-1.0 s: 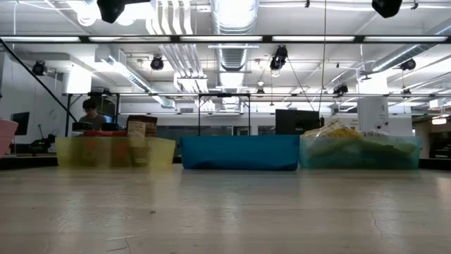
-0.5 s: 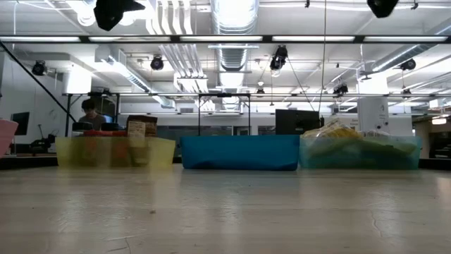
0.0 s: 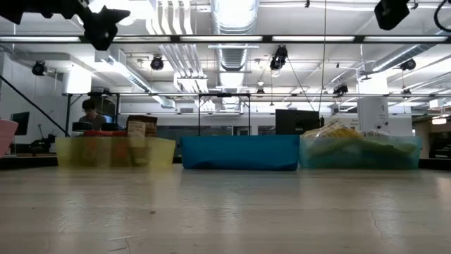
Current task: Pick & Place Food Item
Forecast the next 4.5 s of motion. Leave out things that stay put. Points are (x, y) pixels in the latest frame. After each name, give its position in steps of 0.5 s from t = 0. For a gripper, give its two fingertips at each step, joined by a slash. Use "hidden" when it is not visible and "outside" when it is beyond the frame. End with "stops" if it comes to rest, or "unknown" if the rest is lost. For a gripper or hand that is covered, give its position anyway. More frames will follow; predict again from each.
robot's left gripper: (131, 15)/outside (107, 20)/outside (103, 55)/(74, 22) (101, 69)/(66, 40) (101, 70)/(67, 43) stops
robot's right gripper: outside outside outside/(381, 7) outside/(386, 5) outside/(384, 13) stops

